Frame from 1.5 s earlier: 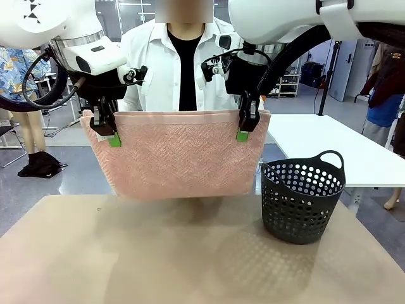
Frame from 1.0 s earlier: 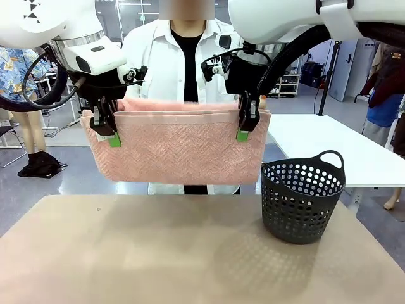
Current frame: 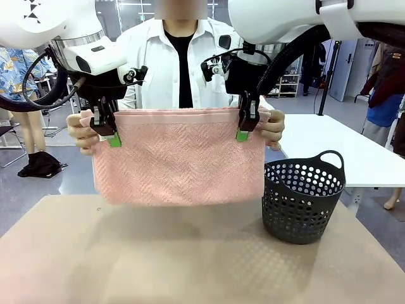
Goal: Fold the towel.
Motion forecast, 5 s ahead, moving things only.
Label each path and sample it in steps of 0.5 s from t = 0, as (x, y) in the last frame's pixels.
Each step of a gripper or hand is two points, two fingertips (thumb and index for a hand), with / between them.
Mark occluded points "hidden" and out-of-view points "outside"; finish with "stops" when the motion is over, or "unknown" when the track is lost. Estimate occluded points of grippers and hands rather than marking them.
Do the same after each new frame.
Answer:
pink towel: (178, 156) (178, 155) (178, 155) (178, 153) (180, 149) (179, 149) (176, 165) (173, 200) (169, 228) (166, 230) (167, 237)
hand on the left: (84, 117)/(96, 131) (72, 117)/(95, 131) (60, 116)/(94, 130) (81, 117)/(95, 128) (88, 112)/(95, 123) (90, 114)/(97, 125) (98, 148)/(101, 157) (110, 197)/(101, 209) (117, 217)/(101, 227) (133, 206)/(127, 206) (151, 200)/(159, 198)
hand on the right: (266, 114)/(257, 126) (265, 114)/(257, 125) (264, 113)/(257, 125) (264, 111)/(257, 124) (263, 109)/(258, 122) (260, 114)/(256, 124) (248, 141)/(249, 150) (229, 188)/(241, 202) (216, 214)/(235, 228) (210, 214)/(222, 224) (202, 217)/(211, 229)
robot's left gripper: (118, 145)/(118, 144) (118, 145)/(119, 144) (118, 145)/(119, 144) (115, 150)/(121, 135) (116, 143)/(122, 125) (105, 115)/(110, 89) (40, 67)/(39, 39) outside outside outside outside
robot's right gripper: (241, 141)/(241, 142) (240, 140)/(241, 141) (240, 140)/(241, 141) (240, 137)/(241, 143) (241, 120)/(243, 140) (253, 86)/(253, 108) (316, 53)/(310, 69) (402, 59)/(391, 76) outside outside outside

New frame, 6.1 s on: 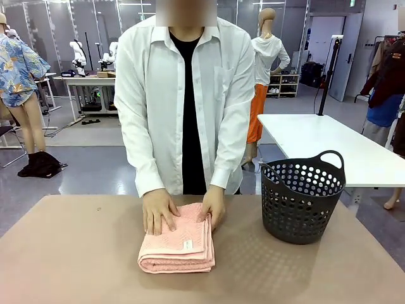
black perforated basket: (301, 199) (301, 199) (300, 198) (291, 180) (304, 146) (321, 121) stops
hand on the left: (178, 215)/(173, 229) (196, 192)/(192, 201) (227, 170)/(225, 184) (258, 153)/(256, 177) (287, 134)/(290, 148) (318, 117)/(322, 123) (317, 120)/(320, 125) (301, 144)/(298, 150) (268, 177)/(266, 182) (264, 174)/(260, 178) (265, 177)/(263, 186)
hand on the right: (199, 220)/(211, 229) (239, 188)/(249, 192) (274, 168)/(283, 167) (282, 156)/(292, 149) (289, 129)/(296, 125) (298, 110)/(304, 109) (290, 117)/(297, 118) outside outside outside outside
robot's left gripper: outside outside outside outside outside outside outside (51, 199)/(35, 208) (100, 217)/(83, 227) (109, 218)/(92, 229) (108, 218)/(92, 229)

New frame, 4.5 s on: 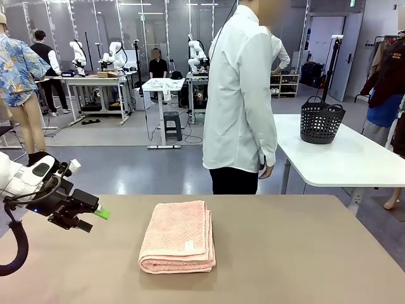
pink towel: (178, 238) (178, 238) (178, 238) (178, 238) (178, 238) (178, 238) (179, 238) (181, 238) (183, 239) (166, 237) (137, 234)
hand on the left: (264, 174)/(260, 178) (265, 177)/(263, 186) (256, 167)/(254, 172) (249, 163)/(245, 167) (248, 165)/(244, 169) (250, 164)/(245, 168) (251, 167)/(247, 171) (253, 167)/(250, 171) stops
robot's left gripper: (109, 218)/(92, 229) (108, 218)/(92, 229) (133, 219)/(119, 232) (145, 224)/(133, 239) (154, 227)/(142, 242) (160, 226)/(148, 242) (162, 232)/(159, 237) (163, 234)/(162, 236) (164, 234)/(163, 237) (164, 235)/(162, 237) (151, 228)/(150, 230)

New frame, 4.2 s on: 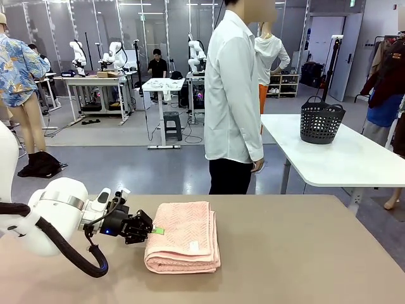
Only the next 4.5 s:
pink towel: (184, 239) (155, 236) (126, 233) (97, 231) (71, 235) (44, 239) (38, 241) stops
robot's left gripper: (164, 235)/(162, 237) (163, 234)/(161, 236) (137, 222)/(135, 225) (84, 215)/(83, 218) (32, 222)/(31, 224) (18, 223)/(10, 232) (12, 218)/outside (13, 203)/outside stops

